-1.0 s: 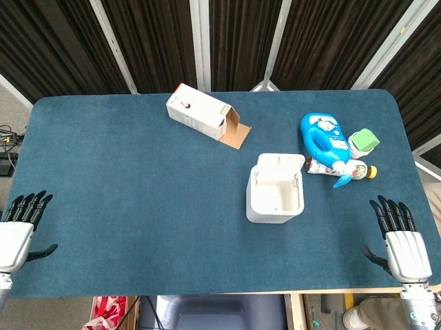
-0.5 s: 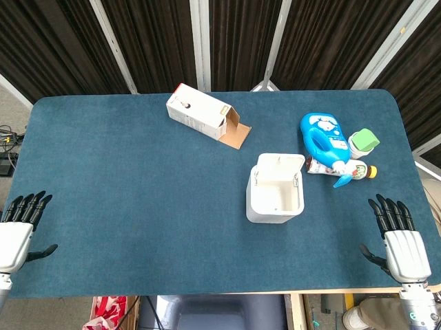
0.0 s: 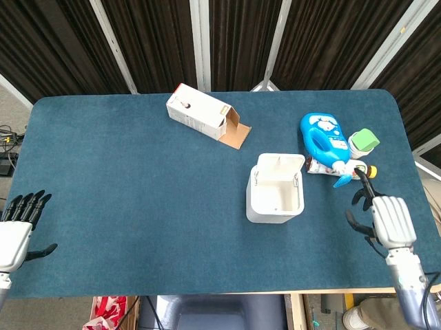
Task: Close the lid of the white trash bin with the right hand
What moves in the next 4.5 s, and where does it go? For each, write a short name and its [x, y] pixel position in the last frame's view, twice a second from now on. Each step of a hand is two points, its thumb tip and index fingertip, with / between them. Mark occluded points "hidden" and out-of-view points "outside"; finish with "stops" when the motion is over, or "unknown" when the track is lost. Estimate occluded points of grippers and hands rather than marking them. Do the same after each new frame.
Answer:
white trash bin lid: [279, 167] [279, 167] [279, 167] [279, 169] [278, 176] [277, 184] [277, 188] stops
right hand: [347, 211]/[356, 168] [336, 178]/[336, 141] [315, 172]/[307, 143] [301, 179]/[291, 156] [296, 196]/[284, 172] [293, 210]/[280, 189] [288, 220]/[275, 199] [286, 221]/[273, 200] [295, 209]/[284, 182] [334, 227]/[336, 182]

